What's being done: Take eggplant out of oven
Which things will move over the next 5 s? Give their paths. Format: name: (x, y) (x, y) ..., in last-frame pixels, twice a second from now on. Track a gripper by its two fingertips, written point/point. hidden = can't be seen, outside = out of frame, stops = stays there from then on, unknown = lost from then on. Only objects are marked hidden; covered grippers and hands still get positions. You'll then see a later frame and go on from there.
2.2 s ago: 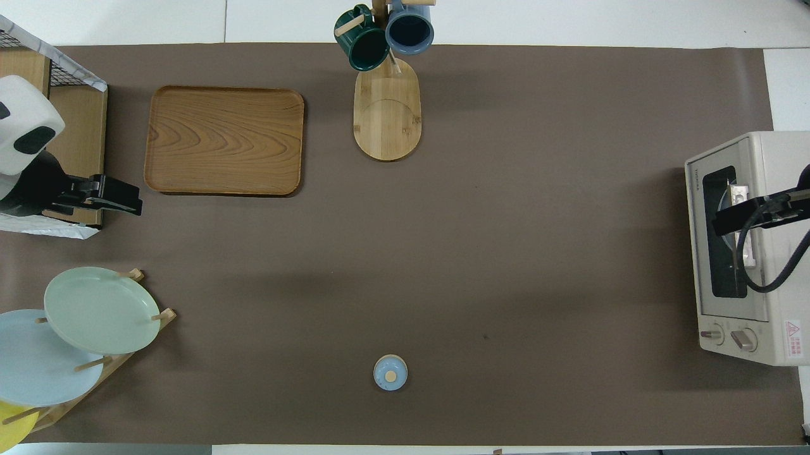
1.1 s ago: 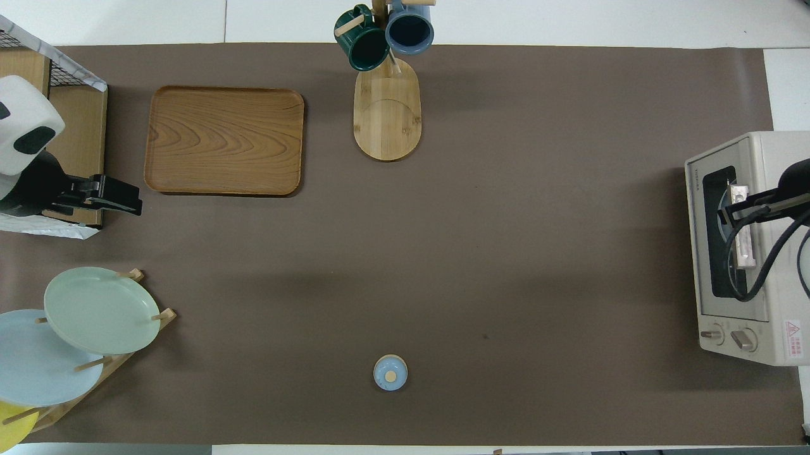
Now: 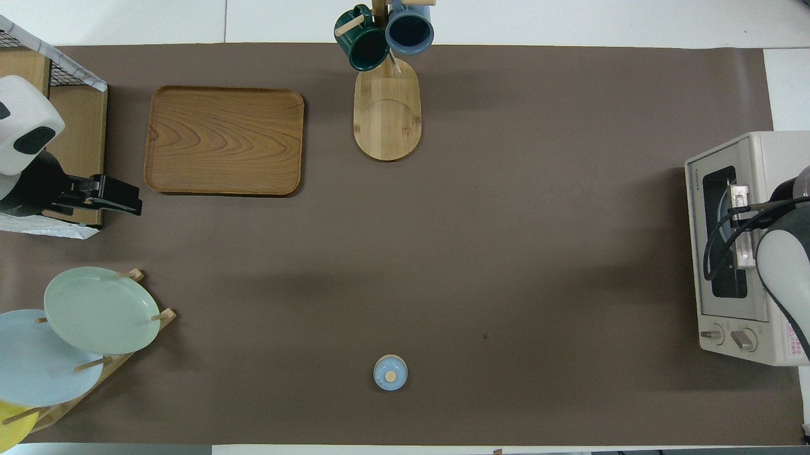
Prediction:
toaster oven door: (726, 233) (720, 233) (713, 233) (689, 234) (668, 236) (658, 237) stops
light blue plate: hidden hidden (752, 220) hidden hidden hidden hidden hidden (714, 216) hidden (485, 227)
robot's right gripper: (746, 224)/(745, 224) (741, 224)/(740, 224) (707, 225)/(707, 225) (634, 226)/(634, 226) (612, 228)/(611, 228) (606, 226)/(606, 226) (616, 212)/(597, 213) (677, 220)/(653, 222) (673, 230)/(662, 231) (627, 226)/(625, 226) (489, 230)/(488, 230)

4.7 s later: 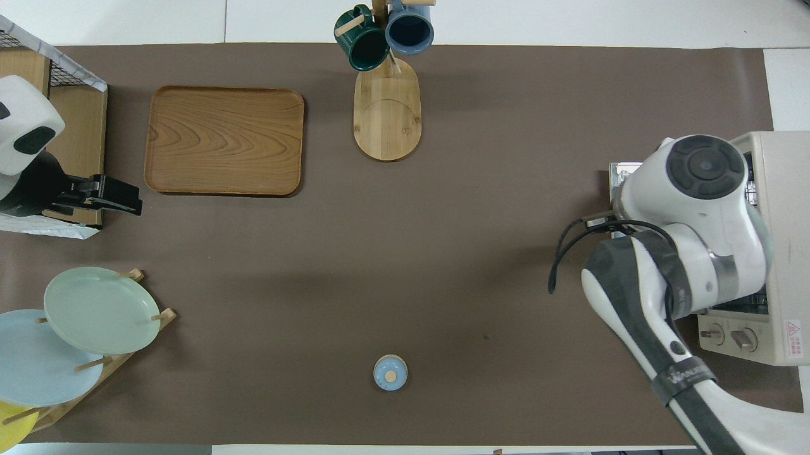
toaster oven door: (656, 238) (656, 238) (656, 238) (656, 238) (656, 238) (656, 238) (656, 238) (656, 238) (656, 238) (664, 237) (719, 233)
light blue plate: hidden (485, 227) (446, 232) (419, 246) hidden (414, 248) stops
dark purple eggplant: hidden (501, 221) (464, 226) (437, 243) hidden (428, 245) stops
robot's left gripper: (138, 208)/(74, 208) (138, 208)/(74, 208) (138, 208)/(74, 208) (138, 208)/(74, 208) (138, 208)/(74, 208) (150, 208)/(86, 207) (277, 212)/(218, 214) (394, 222)/(345, 227) (438, 235)/(393, 239) (446, 239)/(402, 243) (442, 244)/(408, 247)
robot's right gripper: (583, 227)/(582, 228) (448, 230)/(447, 230) (390, 242)/(389, 242) (381, 242)/(370, 240) (447, 209)/(438, 209) (529, 210)/(529, 210) (573, 222)/(572, 222) (599, 225)/(599, 225) (608, 235)/(607, 235) (621, 231)/(620, 231) (723, 223)/(723, 223)

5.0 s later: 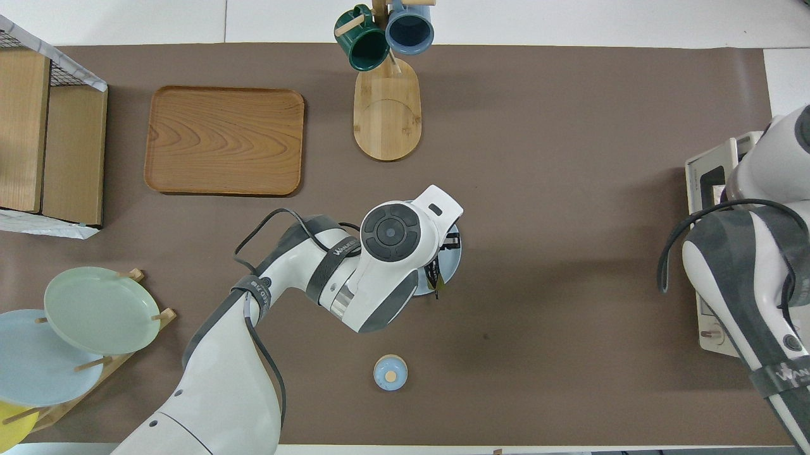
dark purple eggplant: (428, 245) (413, 238) (287, 179) (210, 136) (209, 120) (214, 122) stops
robot's left gripper: (441, 244)/(409, 246) (425, 236)/(407, 238) (307, 171)/(288, 174) (211, 129)/(193, 131) (217, 121)/(200, 122) (223, 121)/(198, 122) (226, 121)/(182, 123) (170, 120)/(114, 123) (117, 179)/(46, 181) (128, 201)/(59, 203) (139, 199)/(71, 205)
robot's right gripper: (726, 223)/(725, 223) (747, 229)/(734, 231) (756, 218)/(702, 226) (761, 216)/(697, 226) (765, 217)/(701, 226) stops

